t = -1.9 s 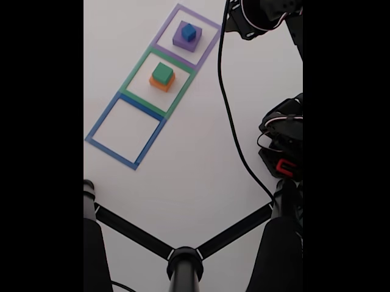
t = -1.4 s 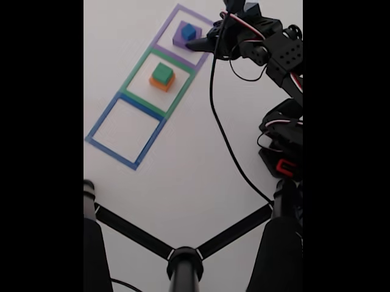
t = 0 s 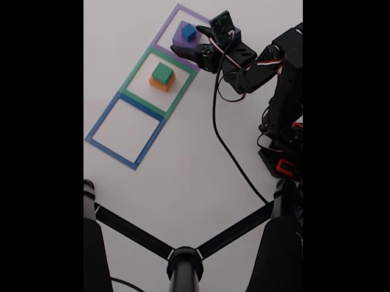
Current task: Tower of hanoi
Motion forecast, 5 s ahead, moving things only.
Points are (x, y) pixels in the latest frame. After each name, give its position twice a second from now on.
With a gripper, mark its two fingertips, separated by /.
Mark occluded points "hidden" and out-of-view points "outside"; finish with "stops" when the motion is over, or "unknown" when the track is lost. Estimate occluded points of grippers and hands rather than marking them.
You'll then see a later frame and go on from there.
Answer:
small blue cube: (189, 33) (188, 33) (187, 32) (184, 29) (193, 33) (208, 39) (199, 48) (177, 58) (167, 61) (163, 65) (162, 68)
black robot gripper: (171, 47)/(197, 27) (177, 42)/(195, 28) (180, 37)/(194, 28) (177, 35)/(191, 25) (189, 42)/(202, 27) (204, 51)/(217, 32) (193, 59)/(206, 42) (172, 67)/(184, 53) (163, 69)/(174, 56) (158, 72)/(168, 59) (157, 75)/(167, 62)

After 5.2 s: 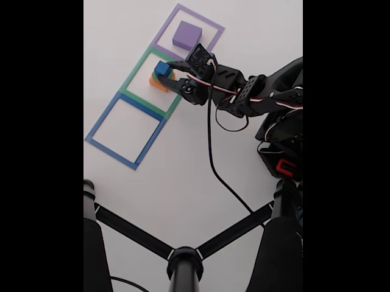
black robot gripper: (157, 76)/(167, 63) (152, 81)/(166, 59) (148, 75)/(164, 51) (185, 30)/(195, 18) (214, 11)/(226, 2) (199, 27)/(230, 3) (184, 41)/(215, 19) (181, 45)/(212, 23) (182, 47)/(212, 26) (178, 47)/(211, 24) (175, 47)/(208, 23)

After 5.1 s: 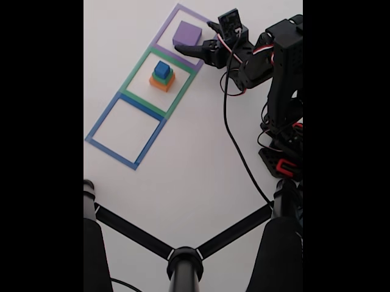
large purple block: (187, 36) (187, 36) (187, 36) (187, 34) (186, 30) (186, 30) (182, 17) (186, 14) (179, 40) (176, 87) (155, 116)
black robot gripper: (175, 47)/(207, 23) (172, 49)/(203, 24) (169, 52)/(199, 25) (172, 47)/(199, 25) (177, 40)/(199, 25) (176, 40)/(199, 24) (172, 29)/(197, 10) (177, 28)/(203, 4) (173, 58)/(199, 24) (174, 104)/(189, 68) (153, 130)/(164, 99)

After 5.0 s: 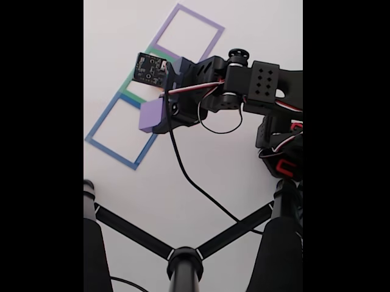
large purple block: (155, 116) (143, 119) (135, 122) (129, 128) stops
black robot gripper: (153, 130)/(164, 99) (142, 133)/(150, 104) (134, 136)/(141, 107) (129, 142)/(133, 113) (130, 148)/(133, 115) (120, 140)/(125, 108) (123, 99)/(126, 88) (174, 61)/(180, 50) (182, 60)/(194, 40) (165, 82)/(188, 49) (157, 88)/(179, 55)

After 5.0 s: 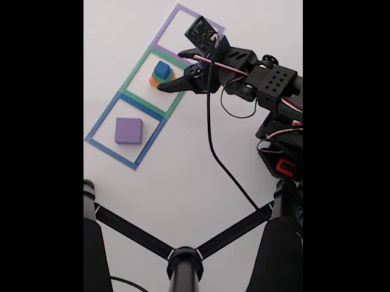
small blue cube: (162, 70) (162, 70) (162, 70) (162, 70) (162, 70) (161, 70) (165, 68) (171, 63) (177, 59) (178, 71) (163, 99)
black robot gripper: (157, 88)/(179, 55) (151, 85)/(171, 53) (148, 89)/(167, 56) (147, 91)/(166, 60) (149, 88)/(165, 62) (152, 80)/(164, 63) (158, 75)/(168, 61) (164, 73)/(176, 56) (171, 71)/(183, 52) (174, 84)/(184, 63) (161, 109)/(168, 90)

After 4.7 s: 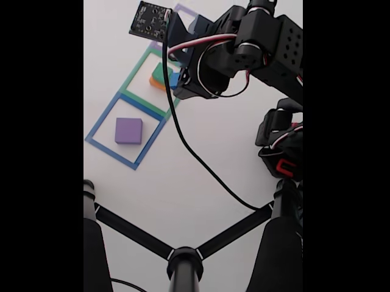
small blue cube: (177, 81) (154, 111) (144, 122) (134, 125) (129, 127) stops
black robot gripper: (174, 93)/(183, 72) (152, 120)/(158, 103) (140, 130)/(145, 113) (130, 133)/(133, 117) (125, 137)/(128, 119) (121, 140)/(124, 118) (124, 123)/(127, 102) (153, 79)/(158, 67) (182, 55)/(191, 41) (176, 68)/(192, 45) (158, 84)/(178, 54)

